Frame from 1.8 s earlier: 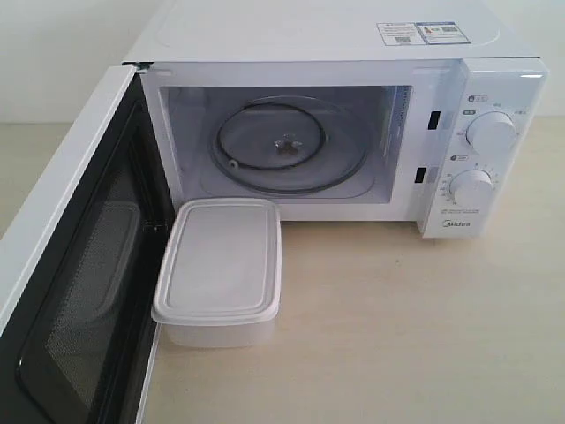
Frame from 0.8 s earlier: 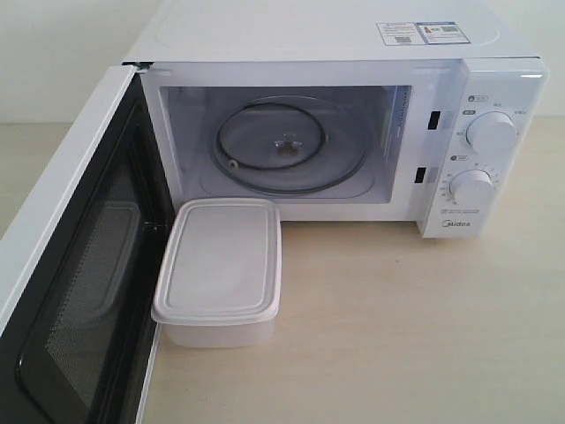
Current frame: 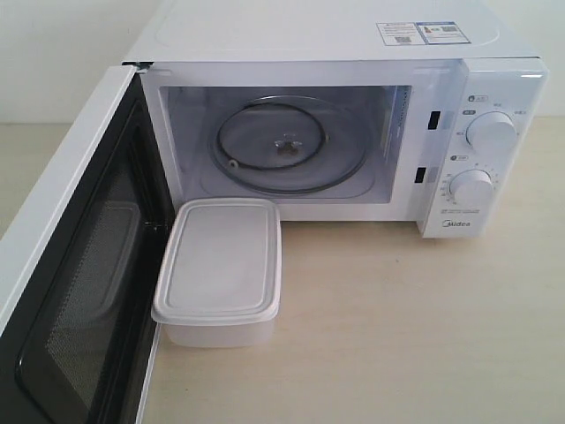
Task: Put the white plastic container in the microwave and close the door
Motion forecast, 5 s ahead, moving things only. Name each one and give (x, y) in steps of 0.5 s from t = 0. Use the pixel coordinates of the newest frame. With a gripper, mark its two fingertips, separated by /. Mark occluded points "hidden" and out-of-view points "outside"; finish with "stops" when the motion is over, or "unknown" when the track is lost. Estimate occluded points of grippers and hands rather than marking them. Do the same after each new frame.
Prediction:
robot's right gripper: outside outside outside outside (466, 123)/(466, 123) (394, 184)/(394, 184) (334, 230)/(334, 230) (297, 235)/(300, 239) (267, 232)/(301, 256) (256, 233)/(290, 260) (253, 243)/(277, 266)

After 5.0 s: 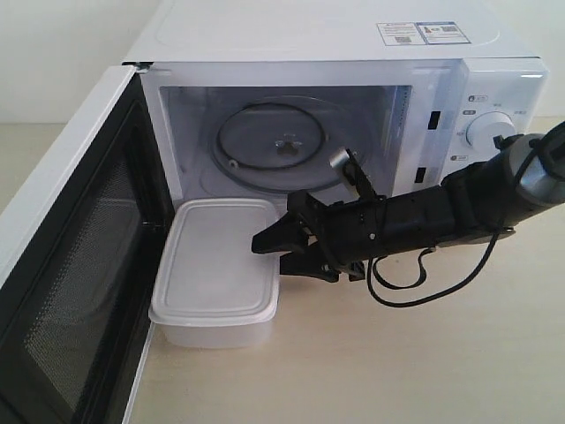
white plastic container: (216, 272) (215, 272) (216, 268) (218, 263) (224, 257) (247, 242) (267, 228) (289, 232) (319, 225) (351, 220) (336, 235)
robot's right gripper: (253, 243)/(277, 266) (263, 250)/(275, 260) (262, 250)/(277, 263) (267, 254)/(273, 260) (276, 235)/(281, 239) (316, 220)/(322, 224) (364, 226)/(370, 232) (391, 235)/(397, 242) (385, 222)/(390, 230) (420, 250)/(422, 259) (407, 281)/(411, 289)

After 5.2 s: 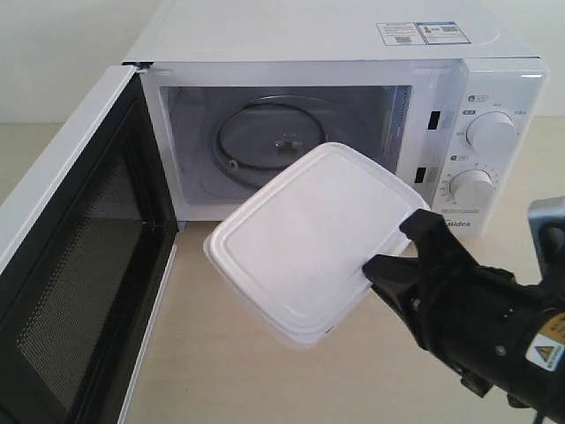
white plastic container: (315, 244) (281, 212) (278, 189) (276, 155) (279, 154) (290, 147) (287, 142) (292, 153) stops
robot's right gripper: (373, 266)/(377, 275) (323, 234)/(326, 242) (308, 213)/(311, 221) (300, 175)/(302, 183) (302, 172)/(303, 179) (305, 162)/(306, 170) (302, 158)/(303, 165) (297, 136)/(308, 182) (303, 144)/(315, 192) (312, 201)/(338, 235) (281, 247)/(302, 237)

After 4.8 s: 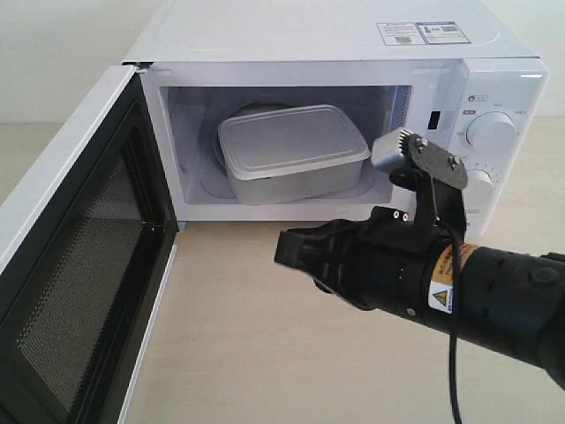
white plastic container: (292, 154) (292, 154) (292, 154) (292, 154) (292, 154) (292, 144) (291, 139) stops
robot's right gripper: (287, 241)/(290, 241) (294, 235)/(302, 227) (307, 202)/(308, 202) (288, 191)/(288, 191) (273, 186)/(273, 186) (280, 165)/(280, 165) (280, 151)/(280, 151) (281, 165)/(281, 165) (283, 181)/(284, 181) (315, 304)/(315, 304) (357, 298)/(358, 298)

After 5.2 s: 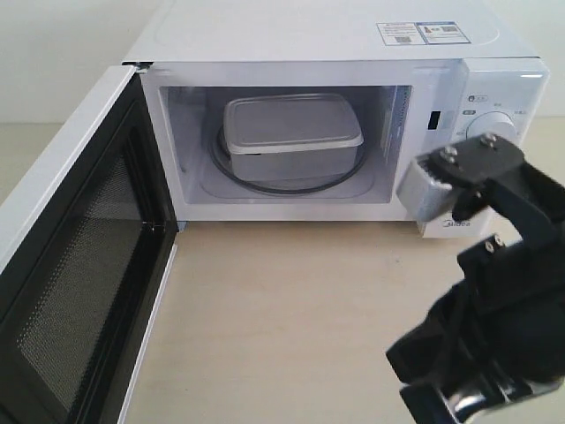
robot's right gripper: (393, 358)/(393, 358) (406, 388)/(406, 388) (428, 326)/(428, 326) outside outside outside outside outside stops

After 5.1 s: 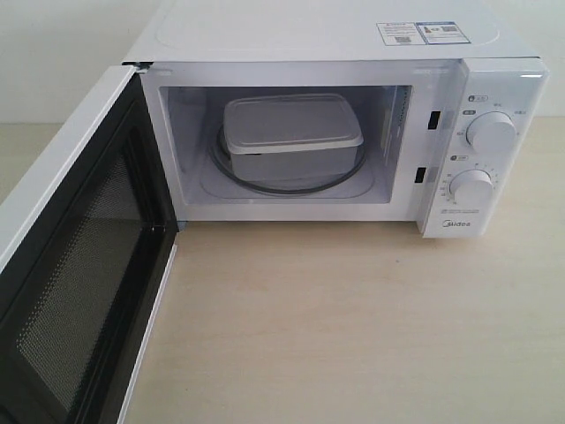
microwave door: (75, 261) (75, 261) (75, 261) (119, 246) (191, 222) (264, 198) (294, 182) (294, 171) (295, 161) stops
robot's left gripper: outside outside outside (21, 243)/(23, 245) (152, 189)/(155, 192) (225, 181)/(228, 183) (205, 132)/(208, 134) (188, 104)/(191, 106) outside outside outside

